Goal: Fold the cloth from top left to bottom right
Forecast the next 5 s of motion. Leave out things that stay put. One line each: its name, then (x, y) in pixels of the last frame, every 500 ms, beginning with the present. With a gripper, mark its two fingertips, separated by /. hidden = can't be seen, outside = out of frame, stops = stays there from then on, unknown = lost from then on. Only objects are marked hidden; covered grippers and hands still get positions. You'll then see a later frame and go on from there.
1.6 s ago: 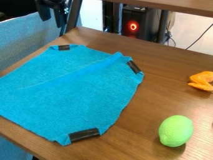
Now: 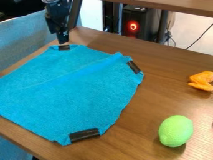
blue cloth with black tape: (68, 90) (68, 90) (68, 90) (68, 90) (67, 89) (66, 88) (66, 90) (67, 93) (67, 95) (67, 98) (68, 102)
black robot gripper: (54, 32)/(64, 43) (58, 37)/(68, 48) (60, 40)/(69, 51) (61, 44)/(68, 52) (63, 46)/(67, 50) (61, 47)/(63, 49) (59, 52)/(62, 54) (59, 58)/(61, 60) (59, 68)/(62, 72) (60, 84)/(67, 92) (62, 100)/(72, 112)

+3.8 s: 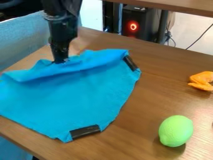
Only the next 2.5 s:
blue cloth with black tape: (67, 94) (67, 97) (68, 100) (68, 102) stops
black robot gripper: (58, 61)/(60, 63) (60, 77)/(65, 84) (61, 93)/(70, 104) (62, 109)/(73, 123) (63, 124)/(74, 140) (60, 105)/(66, 113)

